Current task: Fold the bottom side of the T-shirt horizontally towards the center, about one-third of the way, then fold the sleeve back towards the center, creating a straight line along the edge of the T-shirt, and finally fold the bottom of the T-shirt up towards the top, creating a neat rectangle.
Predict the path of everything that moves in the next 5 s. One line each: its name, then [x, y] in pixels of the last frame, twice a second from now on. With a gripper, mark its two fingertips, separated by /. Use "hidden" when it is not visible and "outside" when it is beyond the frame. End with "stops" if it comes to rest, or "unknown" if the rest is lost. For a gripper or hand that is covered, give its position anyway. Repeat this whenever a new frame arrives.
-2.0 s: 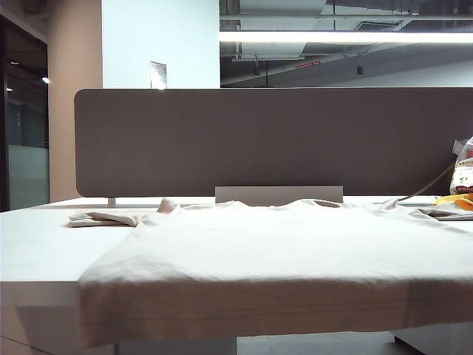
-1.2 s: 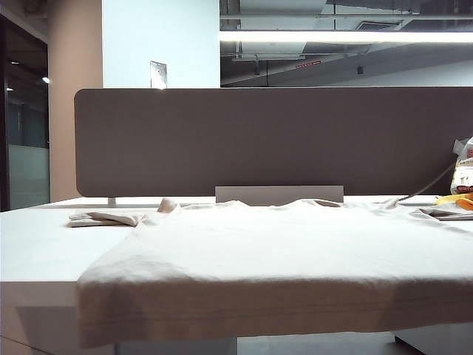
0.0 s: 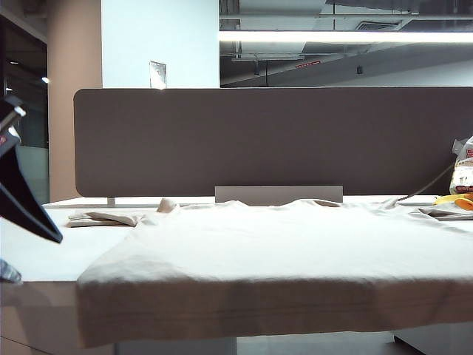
beige T-shirt: [277, 268] [277, 268] [278, 268] [280, 267] [286, 256] [291, 231] [290, 212] [292, 208] [294, 209] [299, 211] [288, 221]
robot's left gripper: [17, 272]/[57, 236] [42, 321]/[90, 272] [72, 313]/[117, 268] [108, 300]/[114, 294] [131, 268]/[134, 265] [150, 178]/[152, 175] [122, 170]/[125, 167] [124, 177]/[127, 175] [139, 174]/[141, 172] [141, 199]/[143, 198] [137, 177]/[168, 153]
robot's right gripper: outside outside outside outside outside outside [453, 160]/[455, 161] [446, 150]/[447, 152] [442, 167]/[443, 168] [437, 154]/[439, 155] [419, 146]/[461, 174]

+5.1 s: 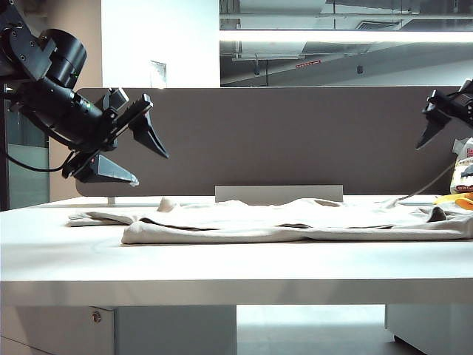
beige T-shirt: [287, 222] [287, 222] [287, 222] [287, 222] [287, 222] [286, 223] [284, 228] [275, 239] [263, 256] [259, 262] [259, 262]
robot's left gripper: [137, 179]/[167, 156] [115, 227]/[153, 202] [127, 233]/[166, 214] [134, 233]/[156, 222] [142, 226]/[150, 222] [134, 238]/[136, 237] [114, 231]/[117, 230] [59, 239]/[62, 238] [35, 245]/[40, 243] [15, 238]/[74, 212] [60, 196]/[110, 177]
robot's right gripper: [418, 146]/[462, 174] [438, 185]/outside [442, 200]/outside [452, 220]/outside [460, 226]/[461, 227] [469, 235]/[471, 236] outside outside outside outside outside

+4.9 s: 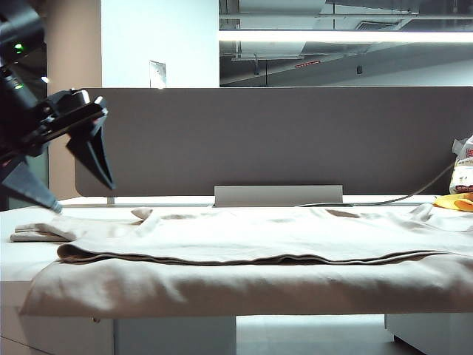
robot's left gripper: [58, 209]/[111, 188] [31, 214]/[79, 196] [13, 202]/[55, 195] [18, 233]/[60, 225] [19, 233]/[60, 225] [23, 233]/[62, 225] [39, 234]/[48, 232] [52, 232]/[54, 232] [97, 201]/[100, 200] [149, 187]/[152, 187] [175, 188]/[177, 187]
robot's right gripper: outside outside outside outside outside outside outside outside outside [409, 181]/[410, 182] [369, 185]/[370, 186]

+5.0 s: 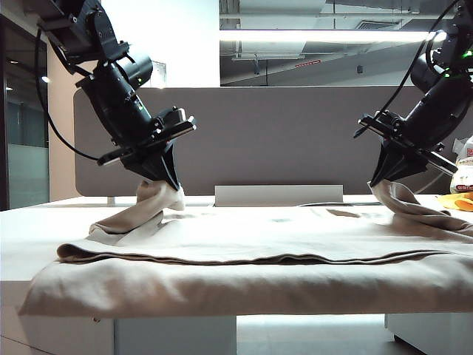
beige T-shirt: [266, 260] [265, 262] [265, 262] [265, 262] [265, 262] [265, 262] [265, 262] [265, 262] [265, 261] [269, 258] [278, 239]
robot's left gripper: [176, 189]/[178, 188] [173, 209]/[212, 188] [160, 143]/[191, 132] [115, 161]/[150, 149] [43, 209]/[89, 184] outside/[68, 223] [4, 291]/[75, 252] [21, 315]/[91, 275] [42, 297]/[83, 273] [63, 283]/[66, 281] [100, 213]/[103, 211]
robot's right gripper: [370, 186]/[370, 186] [337, 168]/[377, 197] [367, 152]/[379, 159] [431, 167]/[446, 174] outside outside outside outside outside outside outside

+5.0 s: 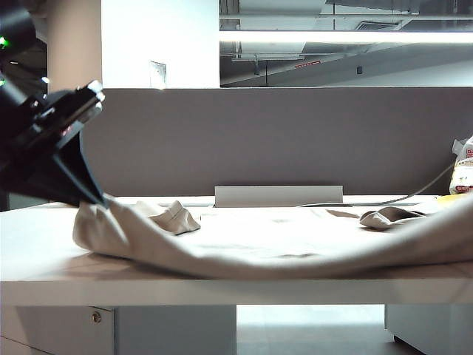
beige T-shirt: [278, 238] [284, 203] [294, 193] [290, 209] [292, 208] [289, 219] stops
robot's left gripper: [101, 210]/[104, 208] [127, 147]/[130, 146] [140, 156]/[142, 156] [149, 176]/[151, 175] [145, 181]/[156, 180] [122, 193]/[165, 188] [124, 158]/[146, 155] [106, 116]/[117, 113] [5, 94]/[16, 89] outside outside
robot's right gripper: outside outside [449, 142]/[451, 143] [425, 172]/[427, 173] [423, 168]/[431, 172] [406, 160]/[448, 185] [449, 162]/[451, 163] outside outside outside outside

